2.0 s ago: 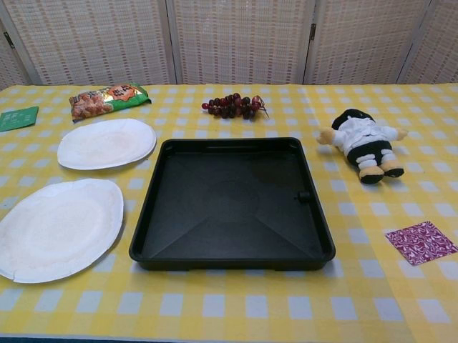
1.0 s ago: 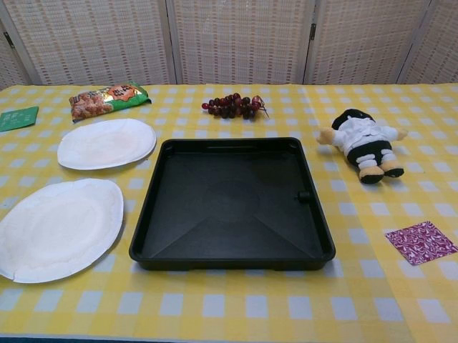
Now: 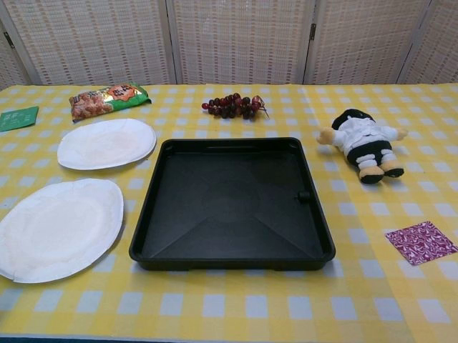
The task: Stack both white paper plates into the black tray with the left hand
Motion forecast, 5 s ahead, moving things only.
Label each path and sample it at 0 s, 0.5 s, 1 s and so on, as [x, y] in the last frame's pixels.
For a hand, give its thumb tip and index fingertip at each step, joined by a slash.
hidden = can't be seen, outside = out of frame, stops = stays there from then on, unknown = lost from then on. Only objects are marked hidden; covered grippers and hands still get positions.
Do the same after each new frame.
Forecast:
white paper plate: [59, 230] [59, 230] [59, 230] [59, 230] [59, 229] [62, 223] [64, 217] [58, 205] [31, 169] [67, 153] [141, 145]
left robot hand: outside [14, 294]/[32, 261] [26, 290]/[43, 258] [34, 288]/[51, 257] [38, 283]/[52, 257] [39, 271]/[49, 256] [34, 257]/[36, 251] [31, 244]/[32, 239] outside [46, 155]/[47, 149] [109, 148]/[110, 142]

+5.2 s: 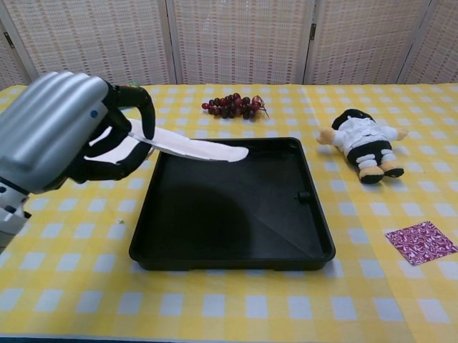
white paper plate: [174, 142] [221, 179] [237, 187] [239, 194] [235, 199] stops
left robot hand: [147, 144]/[149, 138] [198, 190]/[206, 181] [213, 204]/[223, 194] [217, 222]/[233, 187] [195, 198]/[208, 152] [110, 159]/[117, 131] [108, 160]/[114, 141] [105, 169]/[110, 156] [101, 171]/[104, 157] [96, 171]/[99, 159] [97, 167]/[98, 159]

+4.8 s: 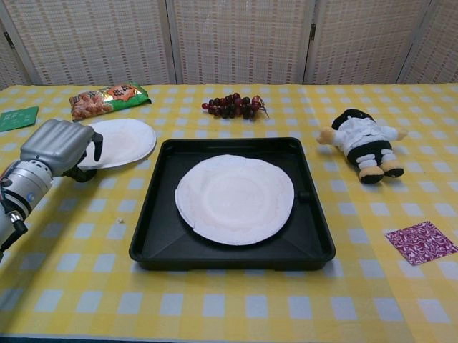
white paper plate: [107, 144] [110, 141] [114, 123] [107, 91] [128, 104] [197, 148] [221, 167] [239, 184] [240, 194] stops
left robot hand: [95, 169]/[97, 160] [101, 162]/[100, 158] [94, 138]/[94, 133] [78, 115]/[77, 109] [97, 131]/[96, 125] [159, 177]/[162, 168] [191, 196]/[192, 188] [212, 214]/[219, 193] [215, 229]/[244, 153] [160, 214]/[191, 122] [1, 187]/[22, 86]

